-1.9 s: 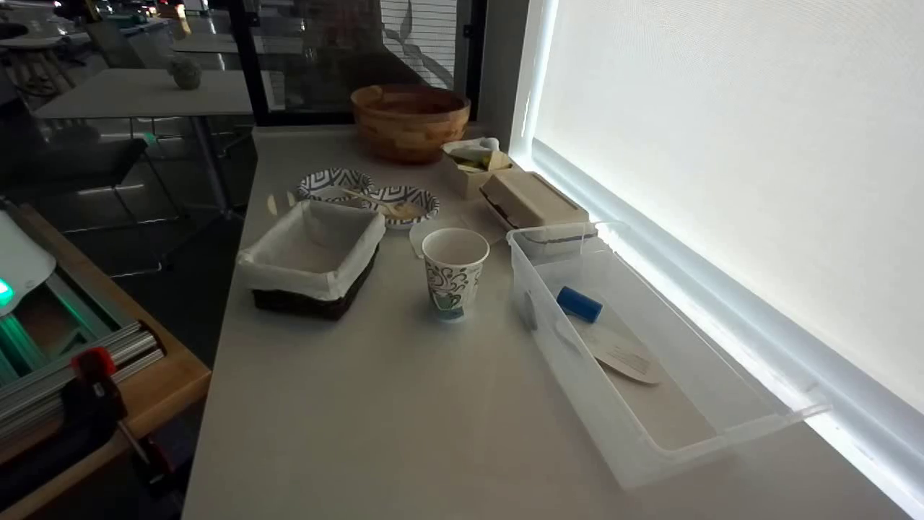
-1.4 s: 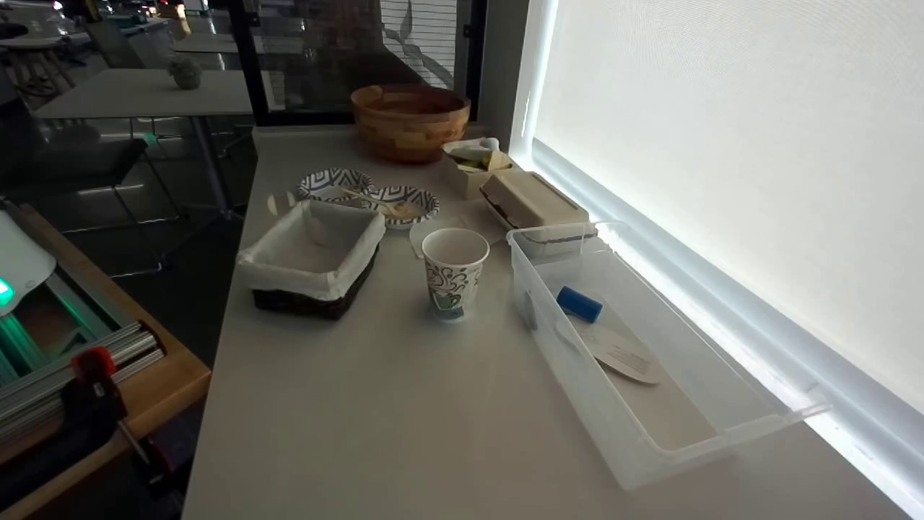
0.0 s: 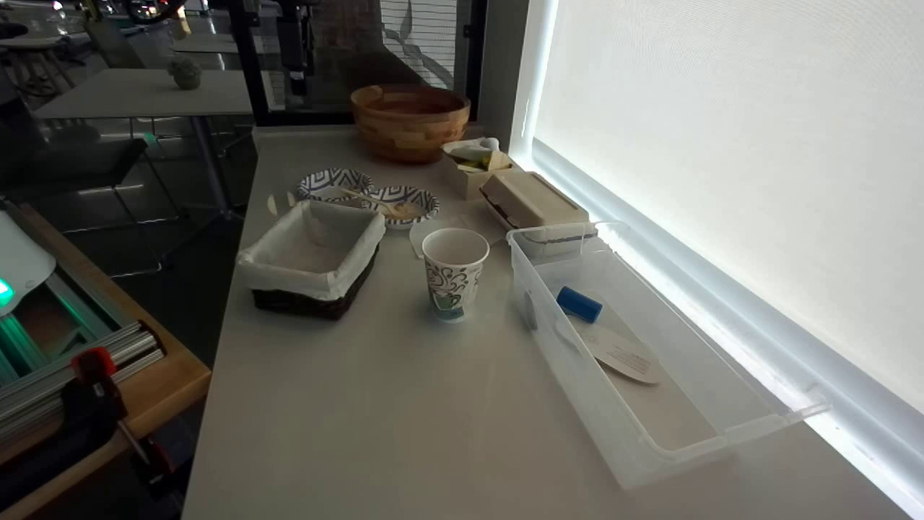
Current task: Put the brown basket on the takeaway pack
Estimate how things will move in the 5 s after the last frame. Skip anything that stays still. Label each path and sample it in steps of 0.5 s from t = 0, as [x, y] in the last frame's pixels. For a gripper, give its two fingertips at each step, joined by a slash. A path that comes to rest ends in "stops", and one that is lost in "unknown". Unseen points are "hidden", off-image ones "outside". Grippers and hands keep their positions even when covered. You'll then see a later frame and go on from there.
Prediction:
brown wicker basket with white liner: [312, 259] [312, 259] [312, 259] [312, 259] [312, 259] [312, 260] [312, 255] [313, 245] [308, 258] [312, 254] [307, 231]
gripper: [301, 94]/[306, 76] [306, 92]/[312, 73] [309, 109]/[329, 88] [275, 160]/[309, 142] [285, 198]/[319, 180] [315, 217]/[340, 199] [347, 225]/[353, 218] [354, 221]/[367, 202] [348, 229]/[363, 207] [348, 231]/[353, 224] [334, 210]/[338, 205]

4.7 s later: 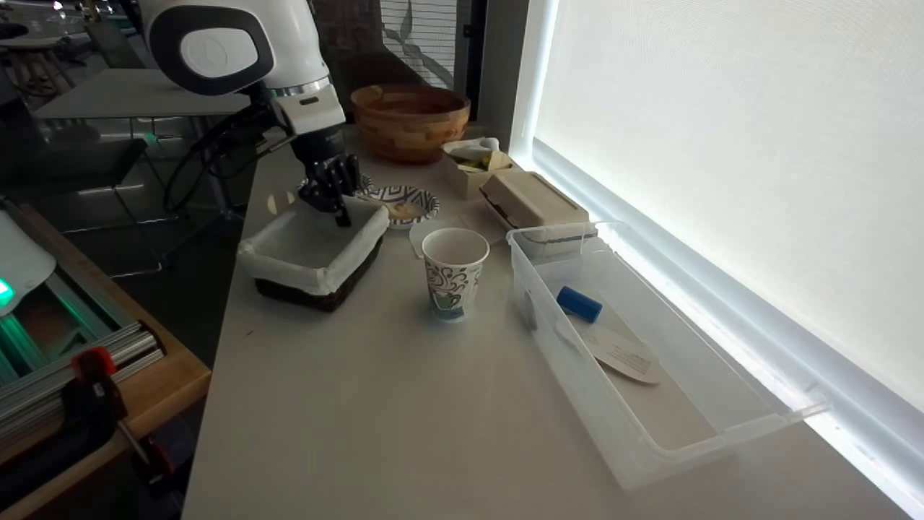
brown wicker basket with white liner: [313, 253] [301, 212] [322, 202] [365, 179] [423, 145] [475, 124] [520, 118] [562, 115] [553, 142] [546, 161] [541, 170]
gripper: [345, 224]/[349, 219] [331, 186]/[336, 182] [340, 182]/[344, 178] [415, 134]/[417, 131] [459, 115]/[459, 112] [491, 90]/[490, 87] [536, 72]/[532, 70] [531, 105]/[527, 103] [524, 131]/[521, 128] [520, 150]/[517, 148] [515, 158]/[512, 156]

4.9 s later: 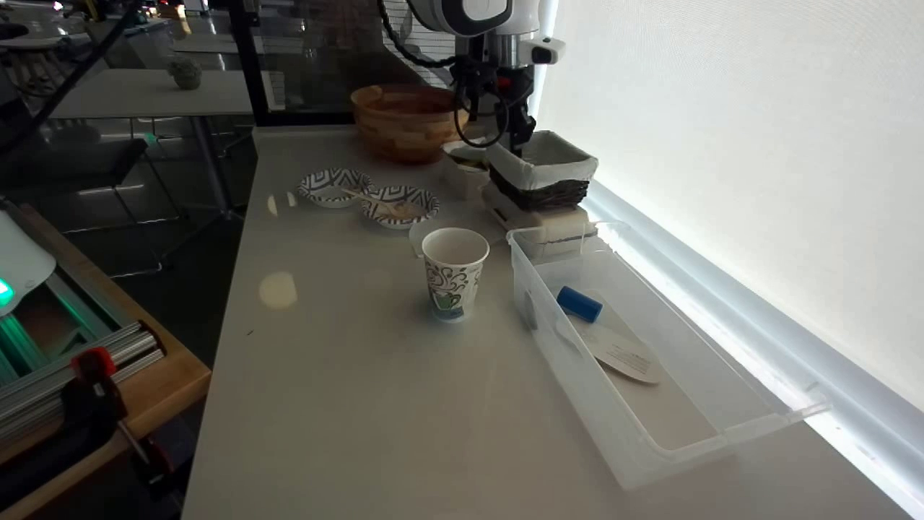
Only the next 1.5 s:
gripper: [515, 159]/[512, 156] [524, 153]/[515, 146] [541, 95]/[515, 84] [468, 19]/[445, 0]

